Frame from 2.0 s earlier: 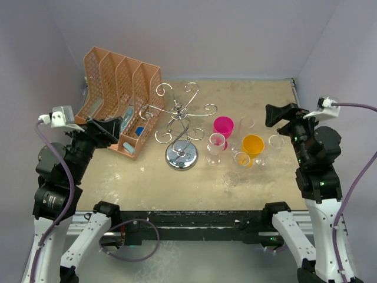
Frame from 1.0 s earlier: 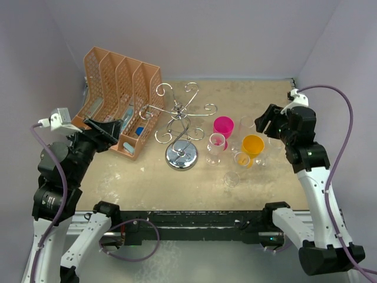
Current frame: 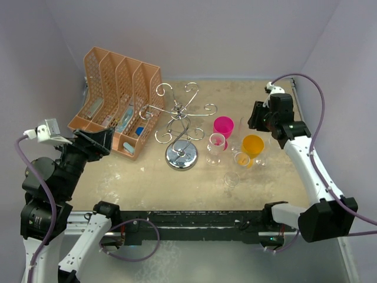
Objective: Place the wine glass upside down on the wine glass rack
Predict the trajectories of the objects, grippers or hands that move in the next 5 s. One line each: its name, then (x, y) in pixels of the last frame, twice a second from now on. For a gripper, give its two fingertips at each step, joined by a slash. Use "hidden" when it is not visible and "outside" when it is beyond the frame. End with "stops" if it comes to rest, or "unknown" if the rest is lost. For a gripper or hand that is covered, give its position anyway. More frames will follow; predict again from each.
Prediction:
clear champagne flute: (243, 132) (239, 132) (242, 126) (252, 103) (254, 90) (249, 81) (243, 77) (232, 81) (228, 85) (220, 83) (179, 64)
robot's left gripper: (98, 131)/(112, 127) (90, 128)/(105, 124) (90, 126)/(105, 122) (107, 114)/(119, 111) (137, 89)/(139, 84) (154, 81)/(153, 73) (210, 90)/(214, 83) (214, 77)/(215, 72) (212, 74)/(212, 72) (210, 71)/(210, 71) (171, 49)/(171, 48)
robot's right gripper: (249, 122)/(258, 123) (244, 122)/(248, 122) (250, 119)/(250, 119) (262, 102)/(262, 102) (281, 93)/(281, 93) (275, 91)/(275, 91) (269, 86)/(270, 86) (258, 88)/(258, 88) (252, 94)/(252, 94) (248, 99)/(249, 101) (243, 97)/(247, 100)

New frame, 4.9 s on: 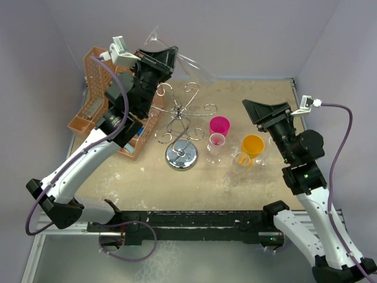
clear champagne flute: (186, 62) (136, 73) (114, 94) (112, 104) (123, 104) (126, 105) (121, 95) (131, 93) (146, 97) (159, 104) (167, 95)
robot's left gripper: (175, 49)/(175, 48) (130, 57)/(131, 57) (108, 79)/(109, 79) (113, 94)/(114, 94) (125, 98)/(126, 98) (126, 99)/(129, 100) (103, 101)/(118, 105) (89, 105)/(99, 105) (102, 109)/(111, 107) (106, 110)/(115, 107) (107, 109)/(116, 107)
robot's right gripper: (244, 100)/(248, 103) (223, 75)/(229, 78) (176, 71)/(181, 72) (149, 88)/(152, 89) (132, 89)/(136, 92) (129, 93)/(129, 93) (126, 83)/(126, 83) (133, 75)/(133, 75) (148, 84)/(148, 84) (159, 91)/(159, 91) (172, 79)/(173, 79)

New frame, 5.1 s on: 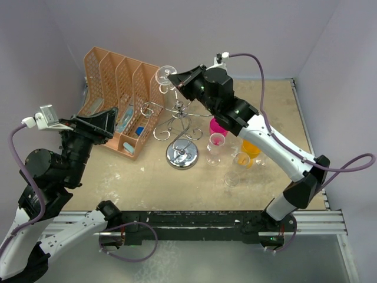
clear champagne flute: (169, 91) (164, 90) (164, 94) (166, 99) (167, 104) stops
robot's left gripper: (107, 110)/(116, 107) (110, 111)/(119, 108) (109, 111)/(118, 108) (108, 113)/(118, 110) (108, 114)/(119, 111) (106, 115)/(117, 112) (103, 118)/(115, 114) (108, 126)/(120, 123) (111, 129)/(124, 126) stops
robot's right gripper: (171, 76)/(172, 76) (164, 75)/(164, 75) (161, 79)/(163, 79) (160, 83)/(165, 84) (158, 79)/(170, 82) (162, 80)/(175, 83) (195, 84)/(210, 86) (230, 122)/(244, 124) (220, 137)/(230, 138) (223, 139)/(229, 140) (224, 139)/(225, 139)

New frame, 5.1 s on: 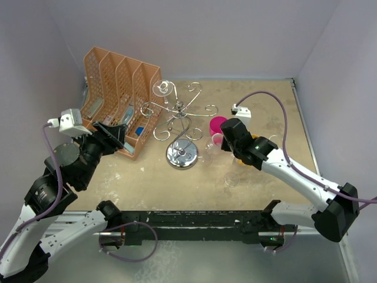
clear wine glass: (213, 147) (207, 151) (198, 157) (189, 156) (185, 121) (186, 87) (183, 78) (170, 83) (167, 84) (167, 92) (163, 107)
robot's left gripper: (113, 128)/(125, 124) (113, 127)/(125, 124) (116, 126)/(127, 123) (118, 118)/(127, 115) (113, 99)/(115, 94) (146, 85)/(148, 77) (163, 79)/(160, 70) (153, 70)/(151, 67) (154, 67)/(154, 67) (156, 59)/(156, 59) (167, 90)/(168, 90)
robot's right gripper: (226, 140)/(226, 140) (223, 139)/(223, 139) (209, 145)/(209, 145) (204, 146)/(204, 146) (210, 105)/(210, 105) (222, 78)/(222, 78) (211, 77)/(211, 77) (198, 84)/(198, 84) (193, 87)/(193, 87) (211, 98)/(217, 97) (218, 102)/(225, 100)

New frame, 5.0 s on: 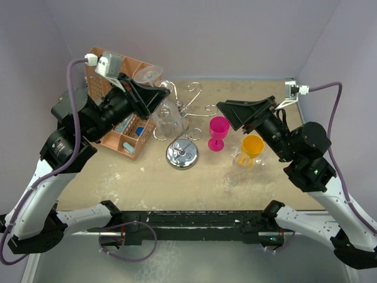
clear wine glass: (163, 107) (177, 129) (198, 140) (200, 140) (202, 140) (203, 140) (206, 140) (217, 139) (224, 134) (215, 131) (199, 132)
robot's left gripper: (167, 89)/(168, 90) (186, 113)/(187, 114) (210, 129)/(210, 130) (212, 131)/(212, 132) (214, 135)/(214, 136) (215, 134)/(216, 135) (217, 135)/(217, 137) (214, 126)/(216, 138) (200, 117)/(206, 128) (170, 114)/(179, 121) (148, 119)/(158, 123)
robot's right gripper: (218, 102)/(226, 100) (208, 110)/(212, 109) (211, 109)/(212, 112) (231, 110)/(229, 114) (216, 112)/(220, 116) (217, 119)/(219, 120) (212, 122)/(212, 122) (222, 121)/(222, 121) (236, 115)/(236, 116) (213, 119)/(213, 120) (202, 119)/(202, 119)

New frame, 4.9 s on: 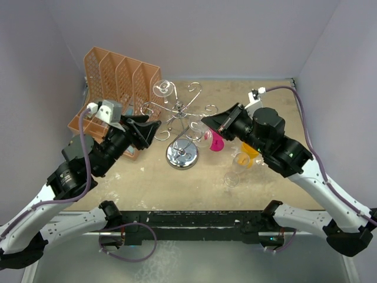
clear wine glass: (201, 132) (193, 133) (192, 140) (197, 140) (202, 140) (195, 141) (193, 144) (196, 145) (194, 142) (195, 145) (196, 146)
pink plastic goblet: (219, 132) (219, 132) (219, 132) (219, 132) (219, 132) (219, 132) (219, 132) (218, 132) (218, 132) (223, 127) (234, 110)
robot's left gripper: (150, 116)/(160, 121) (142, 125)/(152, 128) (142, 126)/(152, 129) (144, 126)/(154, 129) (144, 127)/(154, 131) (144, 129)/(154, 132) (140, 131)/(151, 134) (135, 133)/(146, 136) (133, 133)/(144, 136) (138, 130)/(149, 132) (156, 114)/(165, 116)
robot's right gripper: (203, 119)/(203, 119) (194, 121)/(194, 121) (193, 128)/(193, 128) (202, 127)/(202, 127) (202, 127)/(204, 128) (200, 124)/(210, 131) (226, 113)/(237, 119) (234, 123)/(245, 128) (227, 126)/(235, 128) (234, 123)/(234, 123) (252, 103)/(252, 103)

